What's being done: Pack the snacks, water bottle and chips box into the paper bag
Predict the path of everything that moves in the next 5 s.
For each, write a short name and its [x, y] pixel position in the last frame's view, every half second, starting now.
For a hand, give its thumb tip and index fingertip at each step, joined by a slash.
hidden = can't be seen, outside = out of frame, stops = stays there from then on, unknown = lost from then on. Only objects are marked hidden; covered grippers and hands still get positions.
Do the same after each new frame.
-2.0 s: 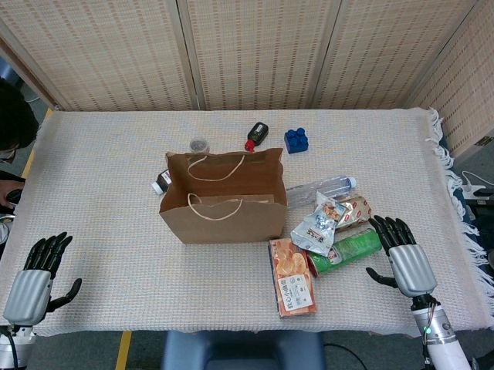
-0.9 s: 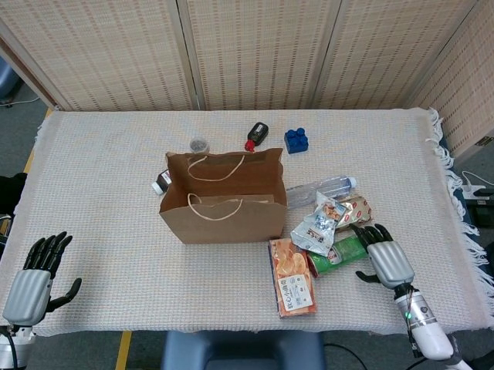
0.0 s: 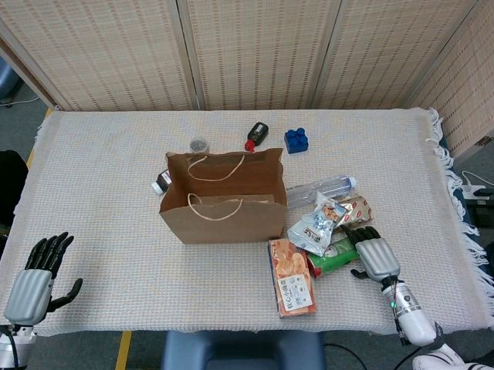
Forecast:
green chips can with red lid: [344, 252] [345, 263] [365, 246] [364, 217] [317, 181] [262, 163] [228, 171] [222, 191] [224, 200] stops
silver-blue snack pouch: [316, 225] [316, 225] [326, 213] [320, 226] stops
right robot hand: [352, 271]/[342, 227] [357, 274]/[351, 247] [373, 260]/[374, 232] [368, 234]/[374, 203] [321, 201]/[331, 165] [270, 184]/[279, 148] [240, 190]/[248, 140] [247, 187]/[258, 127] [297, 191]/[308, 140] [337, 232]/[335, 180] [328, 251]/[316, 204]

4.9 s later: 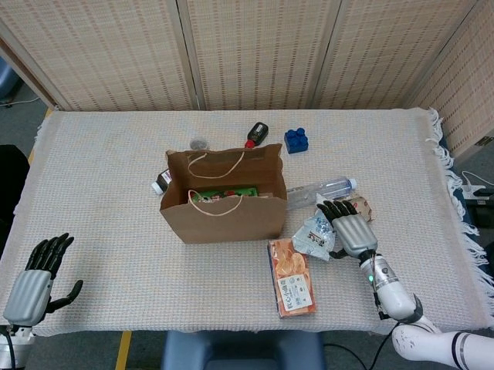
silver-blue snack pouch: [319, 229] [318, 231] [325, 241] [323, 237] [326, 221] [333, 200] [350, 160] [294, 143] [247, 144] [233, 150] hidden
gold foil snack pack: [347, 214] [347, 214] [356, 218] [356, 219] stops
left robot hand: [80, 281]/[73, 238] [78, 281]/[69, 237] [79, 281]/[71, 237] [78, 281]/[70, 237] [78, 281]/[70, 237] [79, 281]/[70, 237] [79, 281]/[71, 237] [74, 280]/[64, 235] stops
right robot hand: [330, 253]/[318, 205] [321, 244]/[310, 197] [330, 240]/[323, 207] [330, 233]/[328, 215] [340, 223]/[339, 211] [351, 206]/[354, 196] [374, 170]/[381, 164] [320, 146]/[327, 143] [272, 147]/[278, 142] [254, 155]/[258, 136] [263, 168]/[271, 112]

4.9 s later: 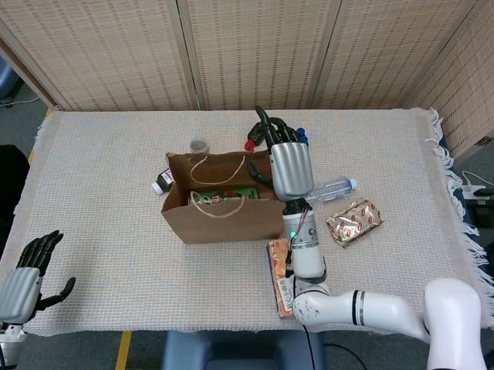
gold foil snack pack: [354, 222] [354, 222] [354, 222] [354, 222] [352, 225] [352, 224] [358, 190] [325, 157] [260, 169] [238, 177] [251, 188]
left robot hand: [73, 278]/[63, 234] [77, 280]/[67, 237] [80, 282]/[72, 238] [80, 282]/[73, 238] [79, 281]/[72, 237] [79, 281]/[72, 237] [80, 282]/[73, 238] [80, 282]/[71, 237] [75, 280]/[64, 235] stops
right robot hand: [249, 164]/[257, 108] [318, 182]/[329, 126] [358, 220]/[361, 168] [360, 242]/[356, 195] [355, 243]/[350, 200] [358, 236]/[353, 203] [366, 203]/[364, 168] [335, 175]/[334, 131] [272, 184]/[270, 143] [249, 195]/[247, 136] [265, 182]/[272, 116]

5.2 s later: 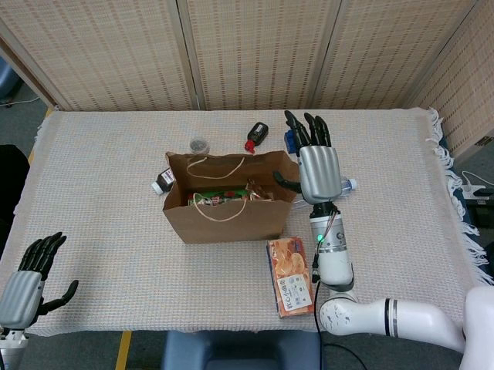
clear plastic water bottle: [318, 192] [318, 192] [318, 192] [318, 192] [317, 191] [313, 187] [350, 149] [323, 136] [259, 154] [234, 170] [249, 177]
left robot hand: [76, 281]/[66, 237] [77, 281]/[66, 237] [81, 282]/[73, 238] [83, 281]/[76, 238] [82, 280]/[75, 237] [79, 280]/[72, 236] [83, 282]/[75, 238] [83, 282]/[76, 238] [79, 281]/[70, 237] stops
right robot hand: [275, 173]/[286, 112] [310, 171]/[327, 109] [330, 202]/[334, 148] [328, 209]/[327, 162] [318, 206]/[317, 167] [310, 197]/[313, 176] [344, 161]/[357, 140] [316, 154]/[335, 125] [255, 171]/[267, 141] [230, 189]/[234, 147] [247, 189]/[252, 136]

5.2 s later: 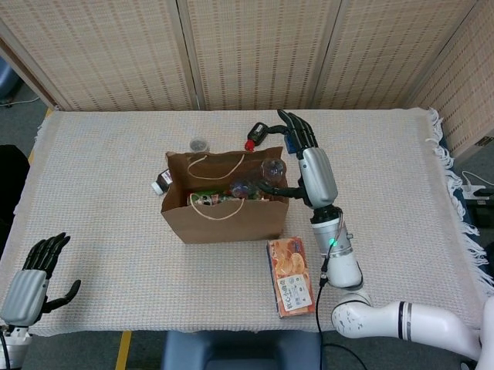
clear plastic water bottle: [258, 178] [251, 193] stops
orange cracker box: [292, 277] [292, 277] [292, 277] [292, 277] [292, 277] [292, 277] [292, 277] [297, 272] [305, 269] stops
left robot hand: [79, 281]/[69, 237] [83, 284]/[76, 240] stops
right robot hand: [259, 184]/[266, 130] [301, 225]/[300, 174] [324, 261]/[306, 212] [320, 284]/[289, 238] [305, 304]/[267, 265] [285, 306]/[252, 283] [277, 319]/[247, 304] [297, 316]/[268, 299] [316, 308]/[287, 288] [329, 301]/[308, 263] [338, 297]/[326, 241]

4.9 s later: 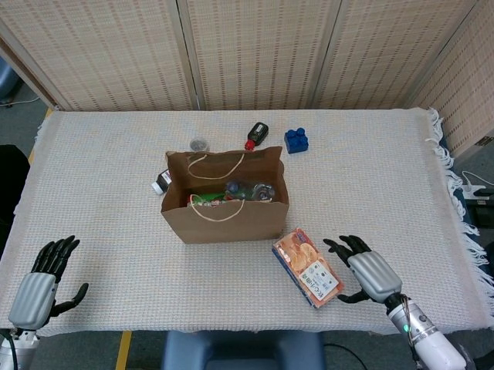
orange cracker box: [307, 268] [307, 268] [307, 268] [307, 268] [307, 268] [307, 268] [308, 268] [312, 266] [317, 264] stops
left robot hand: [86, 284]/[79, 240] [86, 285]/[79, 240] [88, 286]/[80, 242] [89, 287]/[82, 243] [90, 289]/[84, 244] [91, 290]/[85, 245] [91, 290]/[84, 245] [92, 291]/[86, 245] [93, 291]/[88, 247] stops
right robot hand: [339, 297]/[324, 240] [333, 298]/[331, 243] [314, 296]/[313, 242] [305, 301]/[302, 247] [305, 307]/[295, 254] [312, 306]/[299, 255] [311, 307]/[298, 256] [323, 299]/[311, 248] [332, 292]/[326, 240] [323, 291]/[326, 239] [322, 287]/[327, 235]

